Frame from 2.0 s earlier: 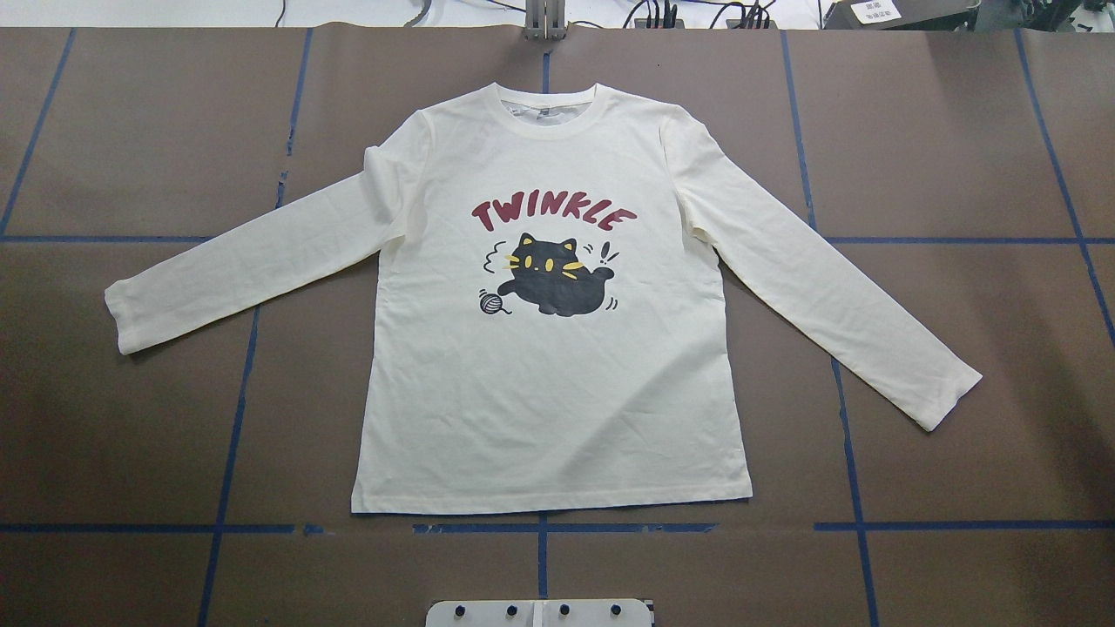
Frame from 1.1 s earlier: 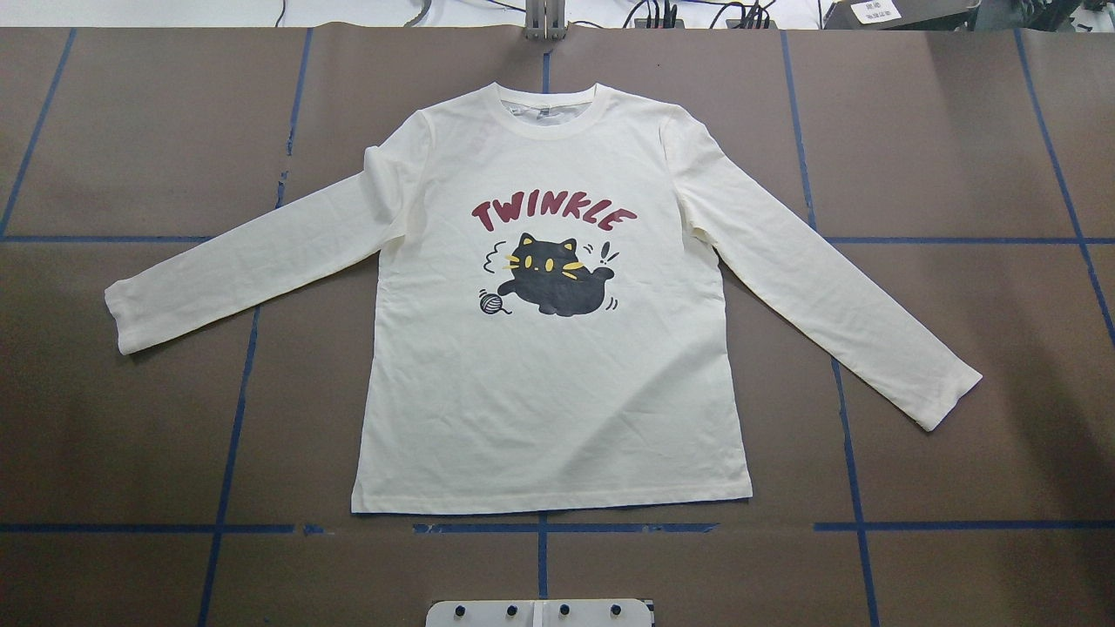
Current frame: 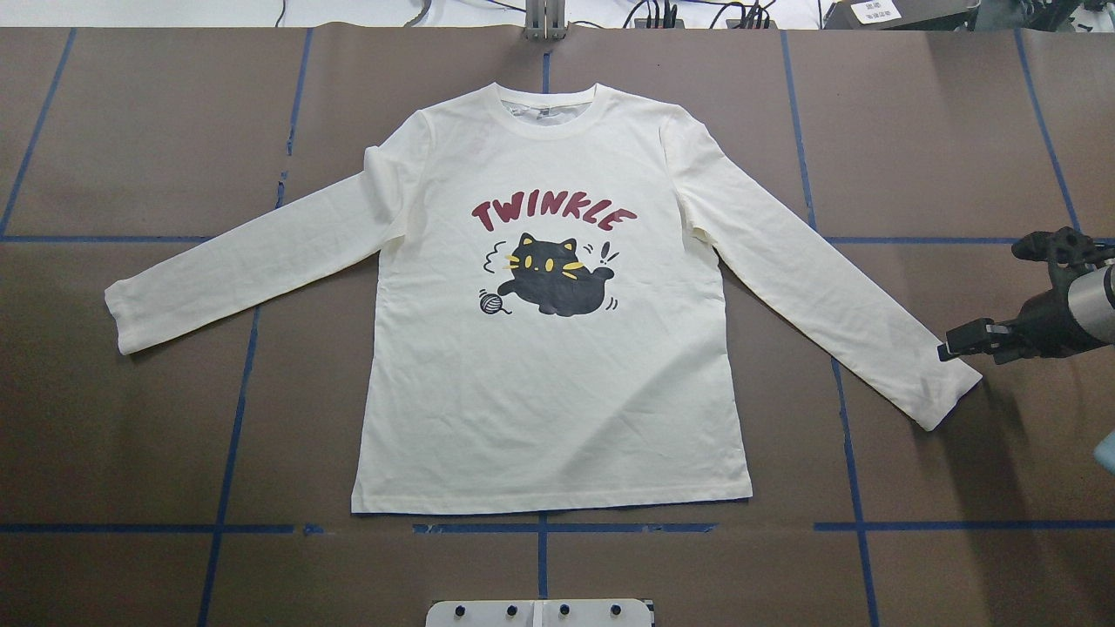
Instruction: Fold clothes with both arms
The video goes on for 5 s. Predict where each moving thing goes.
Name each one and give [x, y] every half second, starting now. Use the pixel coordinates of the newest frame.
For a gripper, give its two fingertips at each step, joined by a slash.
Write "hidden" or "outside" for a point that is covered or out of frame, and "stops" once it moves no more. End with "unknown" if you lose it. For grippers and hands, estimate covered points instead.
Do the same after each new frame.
white long-sleeve cat shirt: [547, 300] [547, 300] [547, 300] [547, 300] [535, 300] [523, 300] stops
robot's left gripper: outside outside outside outside outside outside outside outside [1, 254]/[56, 264] [84, 288]/[129, 293] [100, 275]/[134, 280]
robot's right gripper: [941, 354]/[993, 357] [942, 363]/[990, 367] [953, 370]/[977, 373] [953, 370]/[953, 370] [876, 283]/[877, 284] [608, 190]/[610, 191] [417, 246]/[420, 248] [358, 247]/[391, 258] [494, 200]/[554, 235] [711, 188]/[767, 227] [743, 191]/[798, 229]

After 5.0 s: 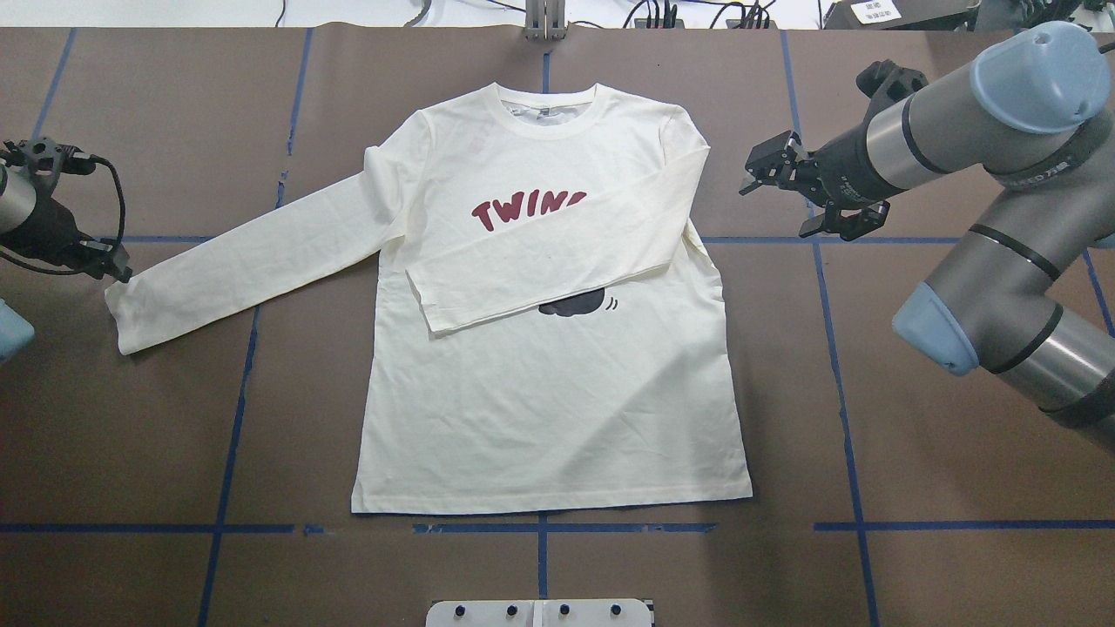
white long-sleeve cat shirt: [516, 301] [516, 301] [516, 301] [516, 301] [517, 301] [522, 302] [541, 304] [551, 305] stops
robot's left gripper: [101, 275]/[134, 280] [106, 275]/[121, 277] [102, 277]/[125, 281] [105, 290]/[126, 294] [122, 296]/[123, 296] [191, 269]/[192, 269] [443, 220]/[445, 219] [665, 217]/[666, 217] [687, 234]/[690, 233] [615, 245]/[667, 226] [469, 256]/[518, 241]
robot's right gripper: [743, 191]/[798, 229] [744, 191]/[799, 229] [745, 190]/[800, 229] [743, 190]/[798, 229] [741, 188]/[796, 228] [780, 187]/[835, 229] [896, 186]/[953, 225] [947, 191]/[1004, 228] [950, 194]/[1006, 232] [866, 244]/[924, 280] [752, 375]/[811, 405]

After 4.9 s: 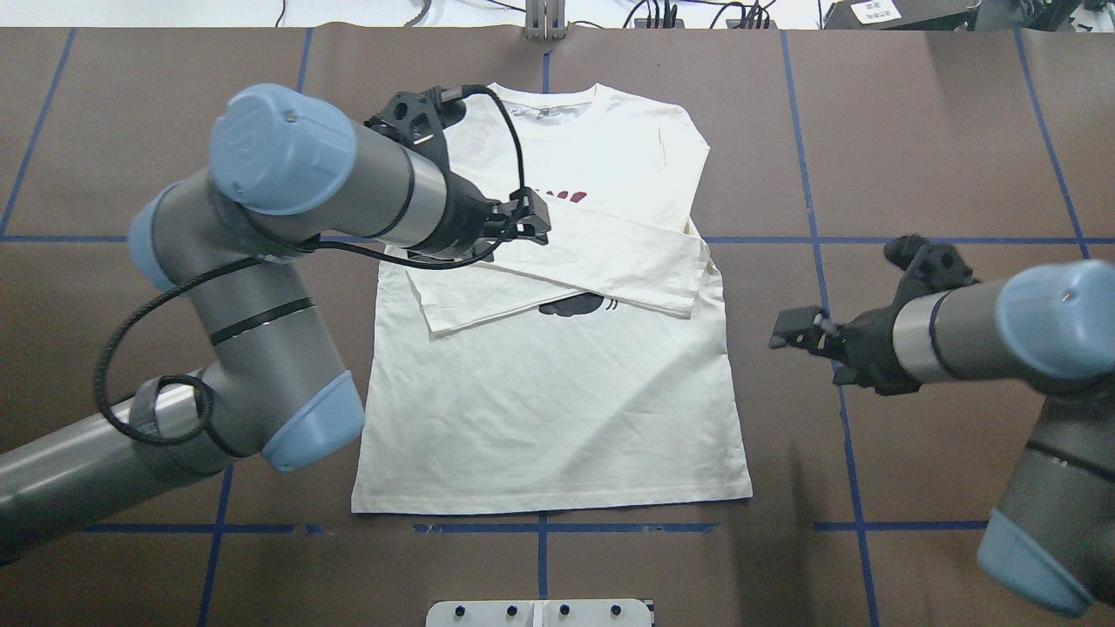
robot's left gripper: [497, 252]/[548, 236] [420, 271]/[462, 257] [412, 277]/[455, 261] [412, 278]/[455, 262] [411, 279]/[455, 262] [398, 307]/[442, 286] [372, 411]/[416, 392] [342, 484]/[387, 464] [332, 508]/[375, 490] [343, 509]/[386, 491] [344, 510]/[384, 493]
robot's right gripper: [776, 338]/[836, 370] [718, 454]/[772, 480] [716, 480]/[761, 506] [724, 484]/[750, 499] [740, 490]/[740, 490] stops

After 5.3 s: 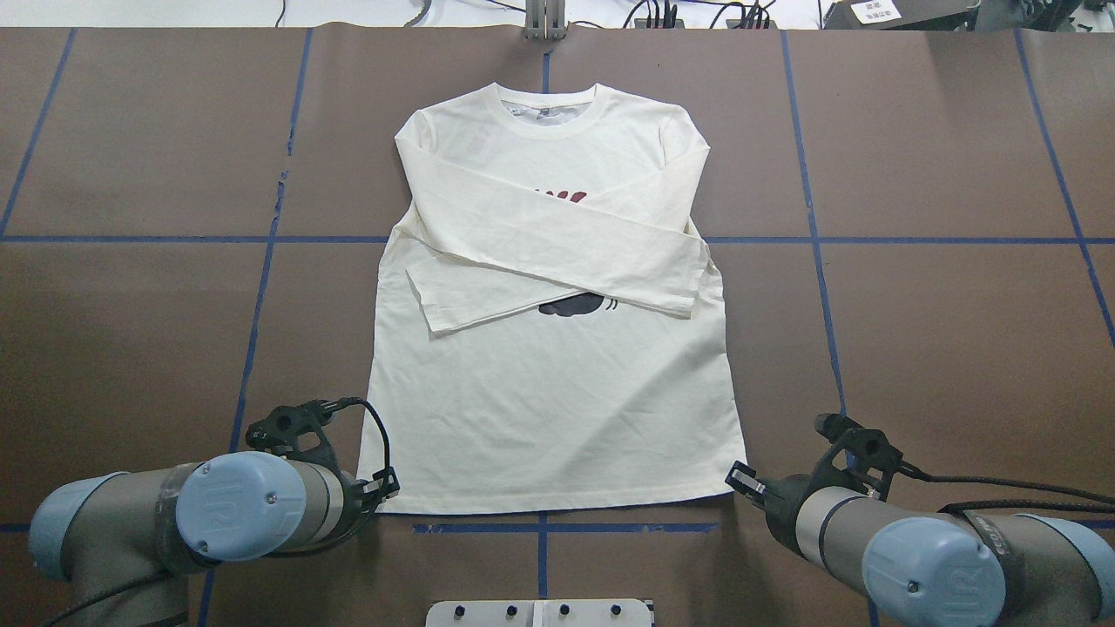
white long-sleeve cat shirt: [551, 307] [551, 307] [551, 307] [556, 325] [566, 346] [563, 299] [560, 261] [557, 243] [559, 237] stops
robot's left gripper: [344, 511]/[382, 495] [352, 508]/[373, 500] [365, 506]/[366, 505] [362, 524]/[363, 524] [363, 531]/[364, 531] [367, 364]/[368, 363] [368, 248]/[369, 247] [378, 199]/[379, 199] [388, 171]/[389, 171] stops
robot's right gripper: [743, 483]/[743, 483] [743, 483]/[744, 483] [744, 483]/[744, 483] [775, 510]/[775, 510] [792, 506]/[792, 507] [779, 372]/[779, 372] [765, 249]/[766, 249] [741, 194]/[741, 194] [739, 188]/[740, 188] [732, 184]/[733, 184] [731, 184]/[731, 184]

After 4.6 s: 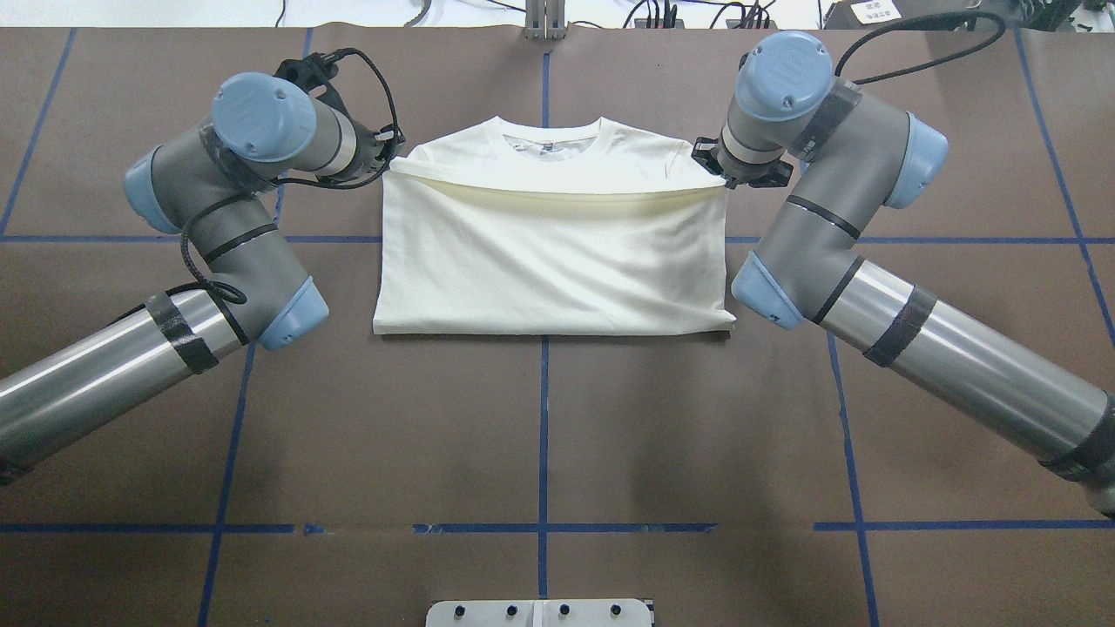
white long-sleeve cat shirt: [554, 232] [554, 232] [554, 232] [554, 232] [554, 232] [554, 232] [554, 232] [554, 236] [567, 268] [599, 337] [632, 405]
robot's left gripper: [385, 167]/[385, 167] [383, 164]/[384, 164] [381, 163]/[390, 158] [378, 160]/[390, 153] [378, 160]/[390, 153] [379, 159]/[392, 152] [380, 158]/[391, 151] [378, 157]/[390, 150] [377, 143]/[389, 136] [402, 170]/[415, 161] [418, 239]/[439, 224]
robot's right gripper: [731, 183]/[731, 183] [730, 183]/[731, 183] [712, 172]/[722, 175] [697, 224]/[726, 237] [710, 284]/[745, 307] [707, 301]/[742, 326] [705, 315]/[737, 338] [714, 328]/[721, 333] [711, 400]/[712, 401] outside [720, 592]/[781, 624]

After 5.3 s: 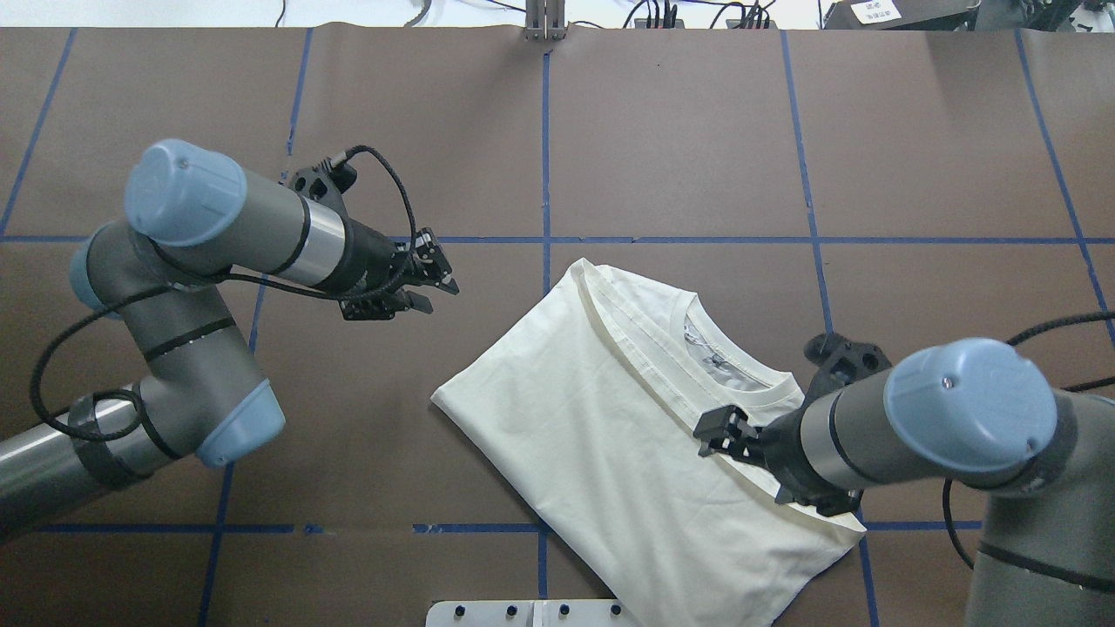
white long-sleeve cat shirt: [650, 444] [650, 444] [650, 444] [650, 444] [641, 431] [600, 386] [564, 346] [552, 331] stops
robot's left gripper: [432, 305]/[456, 288] [437, 389]/[476, 365] [437, 414]/[476, 392] [439, 421]/[463, 407] [439, 394]/[439, 393] [419, 293]/[420, 293] [456, 168]/[458, 167] [427, 177]/[455, 159] [390, 200]/[419, 182] stops
robot's right gripper: [707, 459]/[777, 502] [722, 344]/[790, 378] [709, 331]/[777, 365] [701, 327]/[769, 361] [702, 326]/[770, 361] [695, 326]/[761, 360] [669, 316]/[735, 352] [616, 356]/[681, 385] [583, 424]/[650, 437] [639, 453]/[706, 455] [673, 460]/[742, 460]

